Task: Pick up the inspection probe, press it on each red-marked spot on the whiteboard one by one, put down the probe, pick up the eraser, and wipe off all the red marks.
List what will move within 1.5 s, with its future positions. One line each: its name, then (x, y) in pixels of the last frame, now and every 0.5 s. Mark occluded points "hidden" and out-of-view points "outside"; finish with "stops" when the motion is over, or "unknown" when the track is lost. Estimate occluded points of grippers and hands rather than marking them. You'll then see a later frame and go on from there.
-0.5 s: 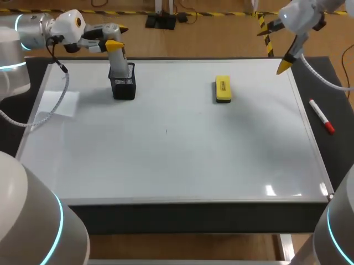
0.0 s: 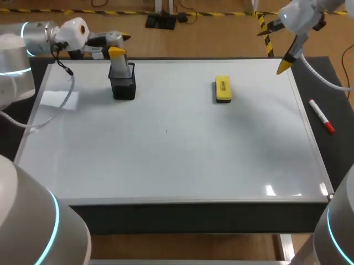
gray cylindrical inspection probe: (119, 60) (120, 64) (122, 66) (123, 68)
robot's left gripper: (124, 42) (126, 47) (127, 50) (126, 51)

